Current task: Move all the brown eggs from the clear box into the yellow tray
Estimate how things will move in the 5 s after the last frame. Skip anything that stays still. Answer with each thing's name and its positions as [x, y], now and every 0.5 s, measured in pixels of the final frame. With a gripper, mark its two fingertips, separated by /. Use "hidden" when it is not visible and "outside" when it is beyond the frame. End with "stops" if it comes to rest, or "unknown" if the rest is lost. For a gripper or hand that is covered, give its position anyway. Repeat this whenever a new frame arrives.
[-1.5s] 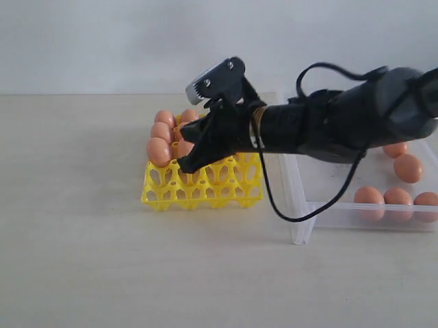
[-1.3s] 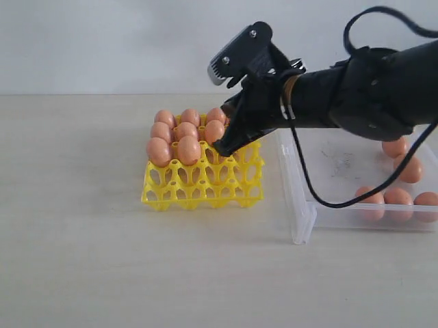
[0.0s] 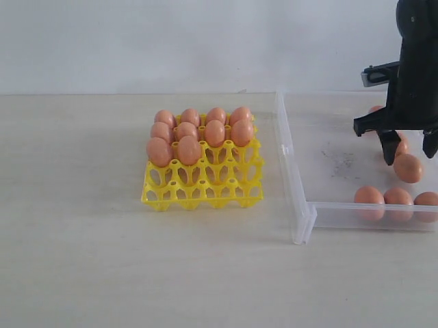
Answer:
brown egg: [408, 168] [407, 169] [407, 169] [407, 169] [371, 139] [336, 108] [291, 90] [223, 116] [205, 126] [209, 139] [213, 147]
brown egg: [370, 202] [374, 203] [378, 203] [382, 204] stops
brown egg: [398, 204] [402, 204] [407, 204] [411, 204] stops
brown egg: [427, 206] [430, 206] [433, 206] stops
robot's right gripper: [390, 160]/[427, 153] [396, 164]/[433, 161] [392, 164]/[428, 161] [389, 169]/[418, 169] [344, 139]/[367, 139] [339, 122]/[363, 119] [284, 89]/[303, 84] [195, 127]/[212, 115] [195, 132]/[213, 122] [200, 147]/[217, 141] [196, 150]/[219, 142]

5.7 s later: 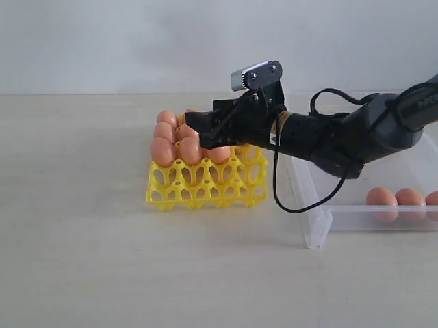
brown egg: hidden [381, 114] [383, 115] [384, 115] [387, 115] [388, 115] [388, 115] hidden hidden [379, 118] [352, 113]
clear plastic box: [370, 164] [370, 164] [370, 164] [371, 164] [372, 163] [372, 163] [372, 163] [372, 163] [369, 159] [367, 155] [351, 155]
brown egg: [382, 204] [382, 204] [382, 204] [382, 203] [384, 203] [384, 203] [384, 203] [384, 203] [380, 198] [376, 193] [364, 191]
brown egg: [411, 204] [411, 204] [411, 204] [411, 204] [412, 204] [413, 204] [413, 204] [413, 204] [408, 199] [403, 194] [391, 190]
brown egg: [437, 206] [437, 206] [437, 206] [437, 206] [437, 206] [437, 206] [437, 206] [437, 206] [434, 200] [430, 195] [416, 189]
robot's right gripper: [189, 119]/[213, 107] [301, 111]/[334, 99] [366, 128]/[403, 124] [375, 123]/[410, 118] [377, 127]/[408, 123] [376, 127]/[408, 123] [376, 128]/[406, 123] [377, 134]/[400, 130] [331, 118]/[351, 117] [329, 109]/[350, 107] [300, 86]/[322, 81]

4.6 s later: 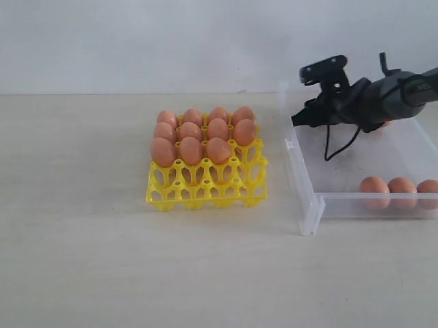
brown egg: [218, 150] [214, 151] [211, 151] [211, 151] [211, 151] [211, 151] [211, 150] [211, 150] [222, 150] [231, 150] [228, 150]
brown egg: hidden hidden [222, 89] [213, 131] [253, 131] [244, 133] [221, 147] [235, 138] [249, 137] [253, 136] [219, 132]
brown egg: [379, 118] [345, 112] [323, 109] [323, 108] [328, 105] [330, 105] [339, 109] [358, 109] [369, 109] [371, 108] [340, 111]
yellow egg tray: [207, 165] [202, 166] [200, 167] [200, 167] [200, 167] [200, 167] [200, 167] [200, 167] [211, 167] [220, 167] [217, 167]
clear plastic box: [366, 154] [347, 155] [335, 156] [335, 156] [336, 156] [337, 156] [337, 156] [348, 152] [360, 151] [366, 150] [350, 152]
brown egg: [375, 192] [361, 190] [353, 189] [353, 189] [354, 189] [356, 189] [356, 189] [367, 187] [382, 185] [388, 184] [361, 187]
brown egg: [402, 193] [388, 189] [379, 187] [379, 187] [380, 187] [381, 187] [381, 187] [393, 184] [409, 183] [415, 183] [388, 186]
brown egg: [430, 194] [413, 188] [403, 184] [403, 184] [404, 184] [405, 183] [405, 183] [416, 181] hidden hidden [413, 181]
robot's right gripper: [312, 111]/[332, 105] [304, 81]/[327, 79] [191, 76]/[206, 73] [208, 138]/[218, 128] [247, 138]/[256, 130] [233, 141]/[242, 131] [211, 154]/[223, 142] [225, 147]/[238, 137] [232, 157]/[246, 147] [245, 144]/[256, 137] [207, 142]/[219, 130]

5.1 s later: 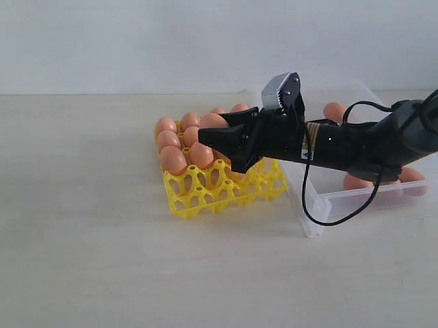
brown egg: [228, 150] [234, 140] [236, 138] [236, 138] [234, 139] [231, 139] [224, 140] stops
brown egg: [214, 126] [240, 145] [262, 119] [260, 112] [253, 123] [250, 122] [241, 126] hidden hidden [246, 135] [246, 135]
brown egg: [335, 113] [335, 122] [345, 125] [344, 122] [341, 118] [339, 118] [347, 120] hidden hidden [414, 151] [411, 148]
yellow egg tray: [217, 167] [221, 159] [223, 157] [223, 157] [221, 157] [220, 158] [213, 158] stops
clear plastic box: [350, 152] [370, 148] [379, 145] stops
brown egg: [359, 187] hidden hidden [411, 178] stops
brown egg: [387, 185] hidden [431, 178] [431, 175] stops
brown egg: [412, 181] [429, 175] hidden hidden [437, 163] stops
robot's right gripper: [201, 135]/[213, 122] [224, 160]/[238, 150] [246, 124]/[261, 119] [245, 118]/[261, 114] [241, 127]/[257, 125] [240, 126]/[256, 124] [230, 128]/[247, 126] [221, 130]/[246, 129] [234, 132]/[261, 125] [242, 73]/[274, 63] [379, 113]/[393, 97]

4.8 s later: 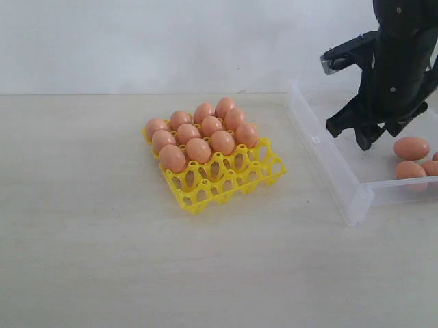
brown egg: [411, 148] hidden hidden [415, 131] [412, 127] [414, 128] [419, 128] [413, 126] [409, 125] [403, 110] [387, 78]
robot's right gripper: [362, 143]/[391, 129] [395, 113]/[408, 77] [415, 155]/[433, 128] [383, 131]/[415, 122] [381, 121]/[412, 108] [392, 124]/[423, 114] [398, 123]/[430, 116] [400, 125]/[429, 122] [391, 129]/[422, 129] [387, 118]/[410, 119] [379, 68]/[396, 75]

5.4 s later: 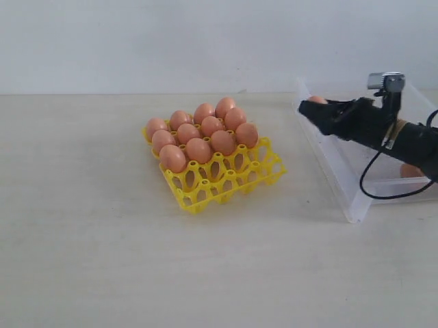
brown egg: [317, 106] [250, 120] [194, 155] [176, 161] [180, 166] [179, 164] [182, 167] [183, 167] hidden hidden hidden
clear plastic box: [387, 143] [346, 150] stops
brown egg: [415, 176] [333, 176] [318, 172] [320, 167] [319, 165] [313, 169] stops
brown egg: hidden [374, 163] hidden [365, 163] [372, 163] [370, 163] [370, 151] [372, 136] [374, 130] stops
brown egg: hidden [378, 182] [382, 182] [382, 182] [382, 182] [382, 182] [379, 177] [376, 172] stops
robot's right gripper: [303, 105]/[316, 103] [235, 127]/[245, 112] [179, 165]/[186, 145] [162, 169]/[172, 155] [167, 175]/[179, 161] [167, 171]/[181, 160] [169, 176]/[183, 165] [170, 174]/[185, 164] [168, 177]/[186, 163] [172, 136]/[179, 132] [167, 176]/[167, 176]

